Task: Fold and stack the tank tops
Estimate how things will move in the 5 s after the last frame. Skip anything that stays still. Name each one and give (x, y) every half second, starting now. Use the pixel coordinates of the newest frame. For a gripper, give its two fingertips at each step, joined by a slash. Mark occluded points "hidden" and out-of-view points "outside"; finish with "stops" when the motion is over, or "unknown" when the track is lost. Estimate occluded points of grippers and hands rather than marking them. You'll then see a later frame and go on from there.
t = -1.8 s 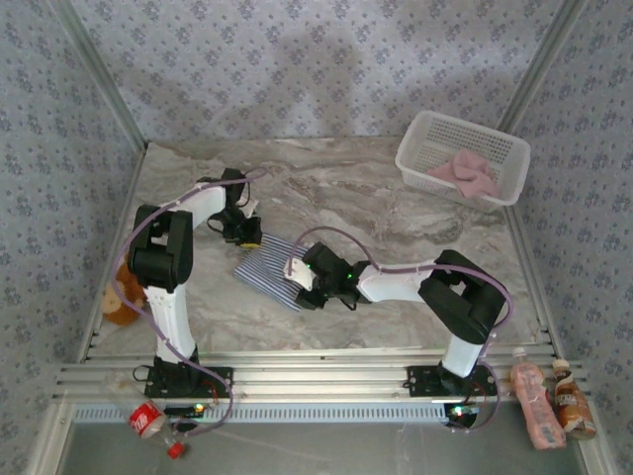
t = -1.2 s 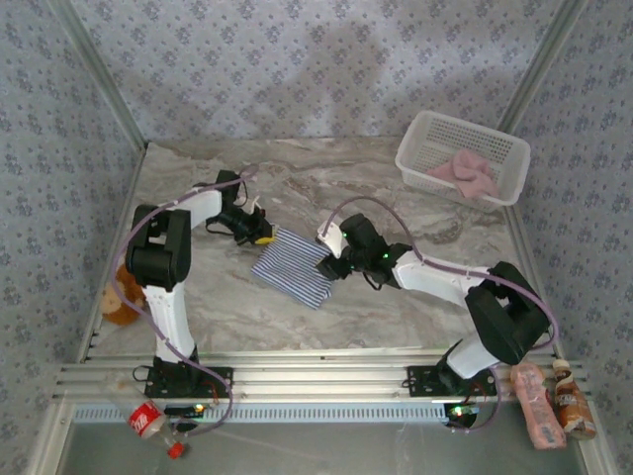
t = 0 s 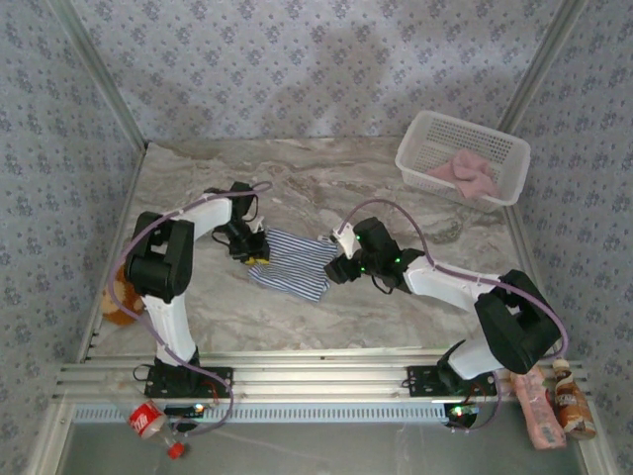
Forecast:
blue and white striped tank top: (294, 263) (294, 232) (279, 193) (269, 169) stops
pink tank top: (467, 174) (467, 174) (467, 174) (467, 174) (467, 174) (467, 174) (463, 175) (457, 155) (395, 165) (332, 234) (318, 272)
robot's left gripper: (261, 264)/(266, 263) (266, 233)/(266, 233) (257, 186)/(258, 186) (241, 175)/(245, 173) (232, 171)/(245, 167) (235, 179)/(254, 174) (258, 211)/(275, 203) (258, 204)/(275, 196) (249, 184)/(267, 177) (231, 200)/(249, 192) (253, 253)/(272, 248)
robot's right gripper: (328, 266)/(344, 252) (340, 251)/(360, 239) (374, 203)/(399, 198) (390, 187)/(417, 184) (422, 173)/(451, 172) (449, 151)/(476, 162) (454, 172)/(467, 176) (467, 132)/(468, 132) (414, 98)/(416, 98) (343, 191)/(345, 191) (373, 230)/(390, 231)

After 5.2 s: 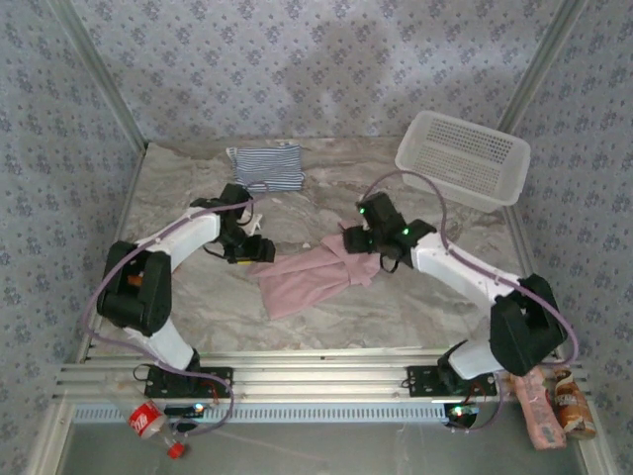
pink tank top: (319, 273) (322, 270) (325, 267) (320, 262) (314, 235) (320, 186) (310, 226) (299, 265) (299, 265) (300, 264) (302, 230)
robot's left gripper: (252, 262)/(270, 261) (252, 267)/(266, 275) (255, 270)/(255, 270) (247, 251)/(247, 251) (251, 213)/(251, 213) (274, 127)/(274, 127) (253, 242)/(253, 242) (225, 248)/(225, 248) (228, 245)/(228, 245) (228, 242)/(228, 242) (225, 192)/(225, 192)
robot's right gripper: (351, 239)/(373, 235) (310, 304)/(325, 287) (272, 324)/(279, 302) (279, 304)/(279, 303) (325, 247)/(326, 246) (389, 128)/(389, 127) (337, 277)/(338, 276) (318, 320)/(322, 303) (303, 342)/(303, 323) (314, 334)/(314, 333) (350, 245)/(350, 244)

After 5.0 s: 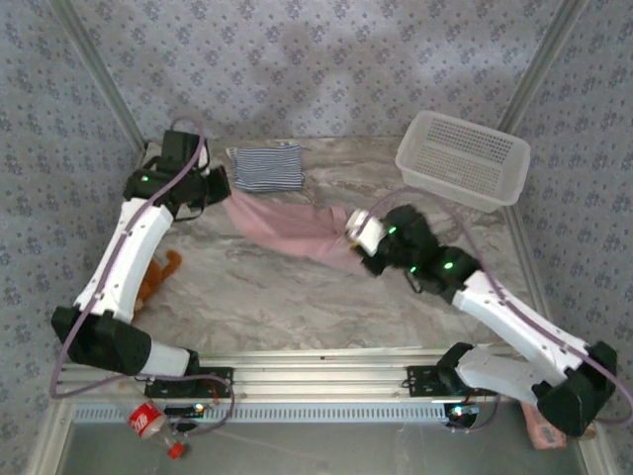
pink tank top: (302, 230) (309, 173) (339, 106) (333, 154) (318, 229) (300, 251) (285, 259) (282, 263) (285, 264) (304, 271) (333, 280)
robot's left gripper: (225, 190)/(225, 190) (219, 96)/(219, 96) (245, 23)/(245, 23) (259, 105)/(259, 105) (230, 226)/(230, 226) (193, 273)/(194, 272) (177, 255)/(181, 255) (192, 247)/(207, 243) (220, 275)/(234, 271) (254, 252)/(268, 253) (270, 236)/(284, 239)
robot's right gripper: (352, 242)/(352, 242) (397, 131)/(398, 131) (426, 45)/(427, 44) (375, 188)/(376, 187) (341, 306)/(341, 305) (310, 339)/(310, 338) (279, 341)/(279, 328) (337, 247)/(348, 238) (364, 224)/(377, 222) (396, 271)/(411, 275) (415, 272)/(432, 280)

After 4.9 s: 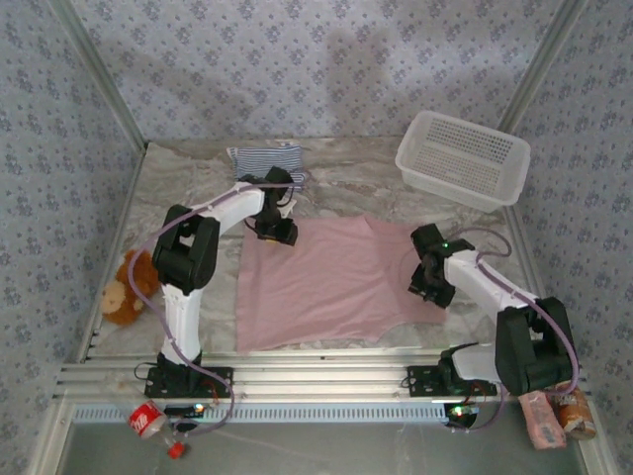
pink tank top: (333, 280) (333, 280) (333, 280) (333, 280) (331, 270) (331, 275) (331, 279) (331, 278) (331, 268) (331, 267) (332, 273)
robot's left gripper: (275, 241)/(289, 244) (236, 222)/(250, 220) (246, 213)/(257, 211) (252, 215)/(257, 214) (255, 197)/(255, 197) (250, 203)/(250, 203) (247, 230)/(247, 230) (246, 238)/(247, 238) (252, 202)/(253, 202) (250, 210)/(252, 210) (247, 224)/(250, 224)
robot's right gripper: (420, 292)/(436, 300) (376, 212)/(393, 214) (357, 215)/(370, 214) (359, 217)/(365, 217) (366, 211)/(367, 211) (367, 211)/(369, 211) (364, 237)/(365, 237) (362, 248)/(364, 248) (364, 198)/(365, 198) (365, 210)/(365, 210) (367, 228)/(368, 228)

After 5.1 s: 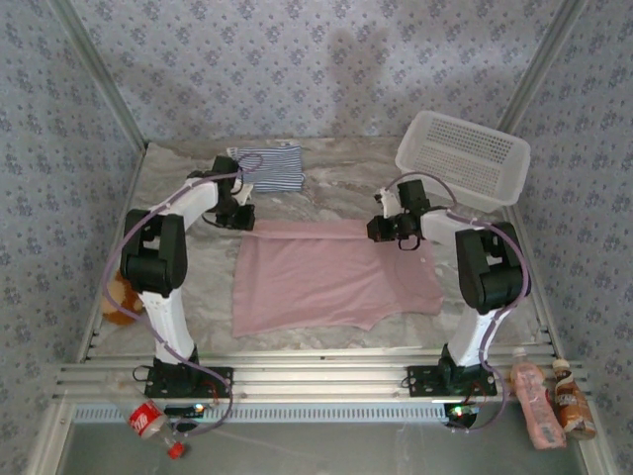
robot's left gripper: (247, 228)/(250, 228) (245, 244)/(250, 244) (237, 235)/(250, 235) (262, 235)/(275, 234) (256, 240)/(269, 240) (250, 247)/(262, 247) (249, 247)/(261, 247) stops
robot's right gripper: (367, 231)/(368, 231) (365, 241)/(368, 241) (393, 225)/(404, 227) (411, 217)/(423, 222) (414, 225)/(425, 229) (423, 227)/(431, 231) (428, 230)/(433, 233) (429, 236)/(433, 241) (426, 229)/(433, 236) (427, 231)/(432, 235) (411, 206)/(424, 212)

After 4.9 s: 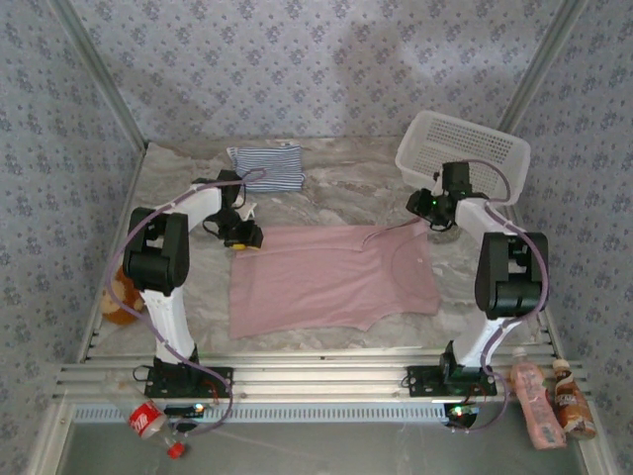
pink tank top: (330, 277) (330, 277) (330, 277) (331, 275) (332, 273) (333, 274) (329, 271) (328, 268) (326, 265) stops
robot's left gripper: (245, 248)/(257, 248) (245, 247)/(258, 247) (245, 247)/(258, 247) (246, 247)/(258, 248) (246, 248)/(258, 248) (244, 248)/(256, 248) (245, 239)/(257, 239) (242, 229)/(254, 229) (223, 257)/(239, 254) (217, 317)/(233, 308) (222, 321)/(235, 313)
robot's right gripper: (410, 205)/(421, 211) (412, 212)/(425, 217) (413, 219)/(424, 223) (426, 224)/(427, 225) (421, 210)/(422, 210) (426, 227)/(427, 228) (423, 226)/(426, 229) (425, 224)/(432, 231) (393, 233)/(407, 233) (351, 297)/(357, 281) (349, 324)/(349, 307)

